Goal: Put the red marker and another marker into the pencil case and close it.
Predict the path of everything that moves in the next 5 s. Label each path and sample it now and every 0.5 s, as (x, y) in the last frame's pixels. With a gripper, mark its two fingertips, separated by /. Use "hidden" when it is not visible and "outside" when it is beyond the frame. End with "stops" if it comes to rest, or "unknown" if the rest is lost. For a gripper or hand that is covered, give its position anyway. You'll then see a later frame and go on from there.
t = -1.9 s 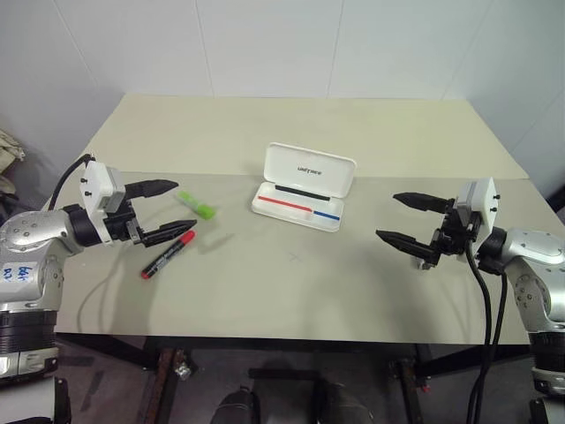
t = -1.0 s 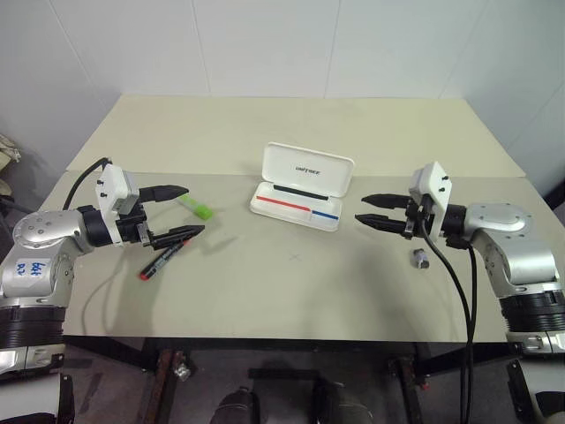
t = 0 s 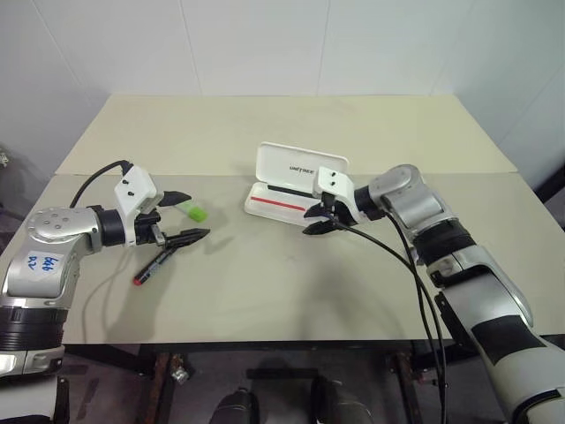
white pencil case: (296, 187) (291, 187) (287, 186) (284, 188) (290, 195) (299, 212) (309, 229) (307, 229) stops
black marker with red cap: (162, 260) (157, 261) (153, 263) stops
left gripper: (192, 197)/(210, 231) (189, 197)/(209, 230) (186, 196)/(207, 230) (182, 194)/(204, 229) (182, 196)/(204, 231) (185, 201)/(205, 235) (187, 206)/(206, 239) (187, 208)/(206, 242) (182, 217)/(200, 254) (150, 234)/(173, 268) (116, 247)/(141, 278)
right gripper: (304, 216)/(302, 232) (304, 218)/(303, 232) (305, 221)/(304, 232) (306, 222)/(305, 230) (317, 229)/(316, 237) (328, 246)/(327, 254) (340, 263)/(339, 271) (327, 262)/(330, 278) (336, 253)/(341, 287) (350, 222)/(355, 264) (350, 198)/(359, 248)

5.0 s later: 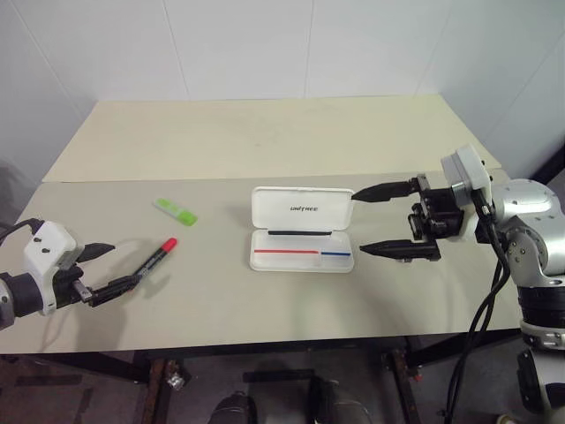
white pencil case: (303, 230) (303, 230) (303, 230) (309, 230) (309, 230) (309, 230) (309, 230) (311, 230) (314, 230) stops
black marker with red cap: (151, 264) (151, 264) (151, 264) (158, 261) (171, 256) (207, 250) (250, 248) (278, 245) (299, 240) (307, 242) (306, 245)
green highlighter: (176, 211) (176, 211) (176, 211) (181, 210) (181, 210) (181, 210) hidden hidden (189, 206) stops
small grey and black eraser: (404, 253) (404, 253) (404, 253) hidden hidden hidden (412, 256) (413, 257) (416, 258) (418, 259) hidden
left gripper: (116, 247)/(141, 278) (109, 253)/(138, 273) (123, 264)/(154, 280) (138, 264)/(161, 275) (157, 263)/(168, 270) (194, 255)/(198, 264) (234, 248)/(236, 259) (263, 241)/(263, 253) (284, 236)/(285, 248) (294, 235)/(295, 247) (299, 224)/(307, 254)
right gripper: (350, 198)/(359, 248) (342, 202)/(351, 252) (335, 211)/(343, 263) (331, 210)/(339, 264) (332, 207)/(339, 261) (339, 205)/(344, 255) (350, 208)/(352, 256) (358, 217)/(358, 265) (359, 219)/(356, 267) (358, 223)/(354, 271) (357, 221)/(351, 269)

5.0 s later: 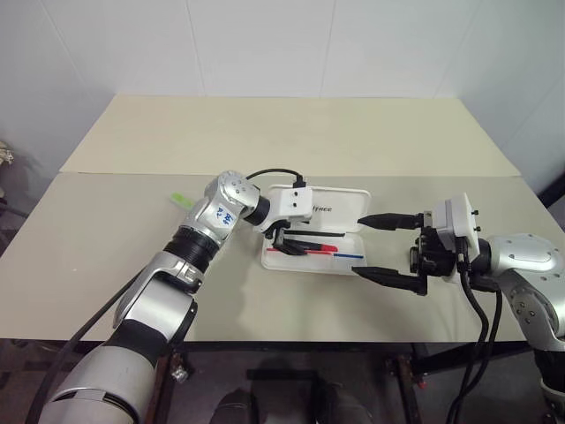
left gripper: (299, 224)/(307, 254) (275, 233)/(275, 268) (208, 195)/(229, 210) (176, 175)/(207, 179) (173, 175)/(209, 170) (167, 193)/(197, 183) (169, 200)/(192, 189) (172, 203)/(190, 193) (175, 206)/(187, 196) (172, 190)/(184, 183) (168, 170)/(182, 165)
right gripper: (357, 221)/(351, 269) (350, 218)/(346, 265) (340, 216)/(340, 262) (332, 216)/(336, 262) (344, 173)/(347, 219) (341, 172)/(345, 217) (339, 177)/(343, 222) (337, 180)/(342, 225) (335, 183)/(341, 229) stops

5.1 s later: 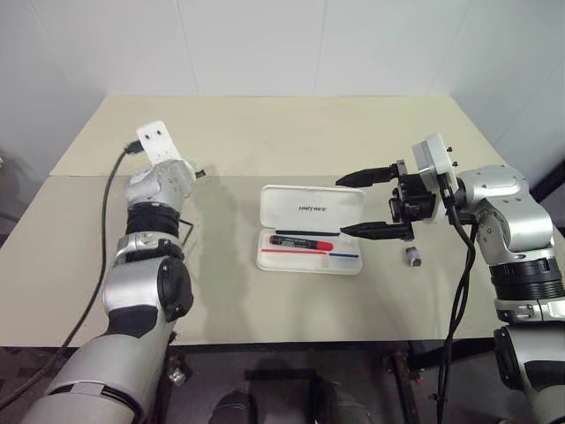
green highlighter: hidden (208, 180) (251, 217) (288, 246) (292, 255) stops
left gripper: (168, 166)/(181, 162) (201, 182)/(210, 189) (243, 213)/(245, 229) (281, 237)/(281, 255) (286, 245)/(284, 263) (288, 245)/(287, 267) (294, 238)/(290, 273) (282, 221)/(273, 265) (254, 201)/(252, 245) (238, 197)/(239, 243) (236, 195)/(237, 242)
right gripper: (335, 183)/(340, 230) (345, 184)/(348, 230) (356, 186)/(357, 230) (364, 191)/(363, 235) (367, 197)/(362, 242) (366, 196)/(360, 241) (369, 198)/(360, 240) (394, 222)/(370, 246) (406, 250)/(399, 254) (404, 250)/(398, 258) (400, 246)/(398, 253)

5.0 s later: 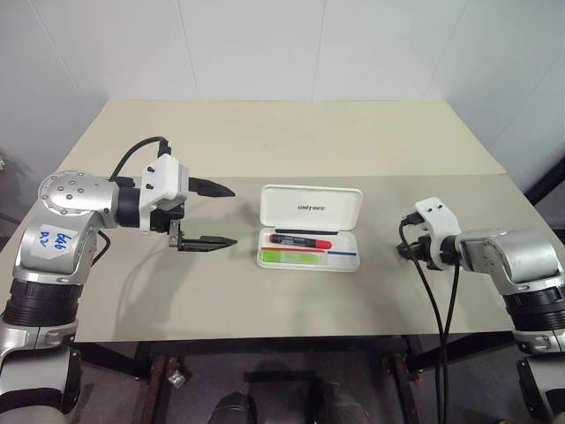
white pencil case: (309, 230) (309, 230) (309, 230) (309, 230) (309, 230) (309, 230) (309, 230) (309, 230) (310, 235) (311, 250) (312, 251)
small grey and black eraser: (407, 251) (368, 230) (343, 255) (338, 259) (340, 259) (339, 259) (338, 259) (338, 259) (338, 259) hidden hidden
left gripper: (236, 195)/(237, 242) (233, 194)/(236, 241) (235, 208)/(236, 253) (237, 208)/(238, 253) (236, 205)/(238, 250) (210, 204)/(214, 241) (207, 210)/(208, 220) (239, 201)/(239, 204) (262, 213)/(262, 217) (270, 242)/(270, 246) (282, 246)/(282, 250)
right gripper: (400, 246)/(398, 253) (367, 223)/(363, 233) (342, 248)/(339, 260) (330, 246)/(331, 265) (332, 216)/(331, 250) (362, 198)/(361, 239) (367, 201)/(368, 245) (359, 202)/(357, 245) (353, 202)/(349, 245) (351, 204)/(347, 246) (346, 203)/(341, 246)

